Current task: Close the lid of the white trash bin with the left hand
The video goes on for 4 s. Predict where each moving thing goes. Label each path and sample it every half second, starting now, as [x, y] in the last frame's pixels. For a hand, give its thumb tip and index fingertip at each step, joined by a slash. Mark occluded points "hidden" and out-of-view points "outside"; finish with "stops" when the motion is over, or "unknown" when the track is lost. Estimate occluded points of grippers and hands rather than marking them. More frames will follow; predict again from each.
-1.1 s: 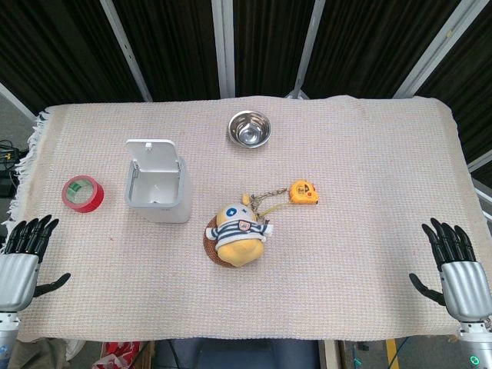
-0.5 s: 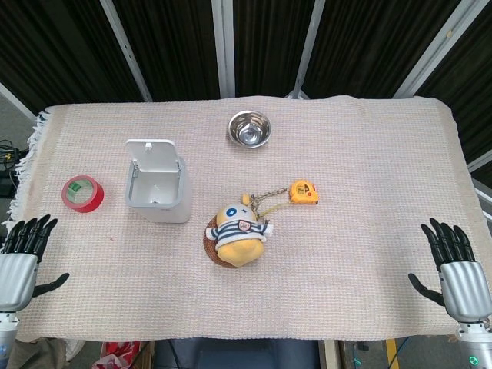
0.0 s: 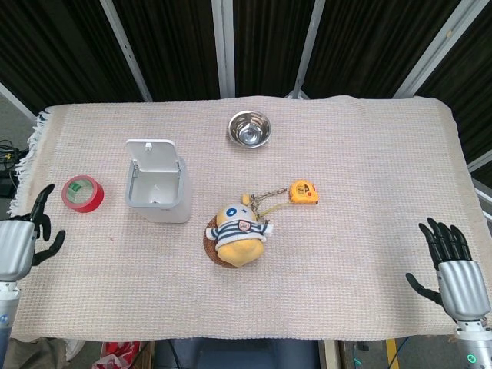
white trash bin lid: [154, 155] [154, 155] [153, 156] [153, 156] [153, 168] [154, 181] stops
left robot hand: [63, 231]/[53, 184] [88, 174]/[93, 135] [121, 157]/[130, 127] [150, 158]/[160, 141] [147, 183]/[159, 169] [141, 202]/[154, 188] [142, 204]/[154, 192] [145, 201]/[157, 182] [115, 233]/[119, 185]
right robot hand: [407, 274]/[420, 224] [407, 273]/[421, 223] [409, 272]/[424, 222] [412, 273]/[428, 222] [412, 273]/[428, 223] [411, 274]/[426, 224] [411, 274]/[427, 224] [411, 274]/[427, 224] [416, 274]/[433, 223]

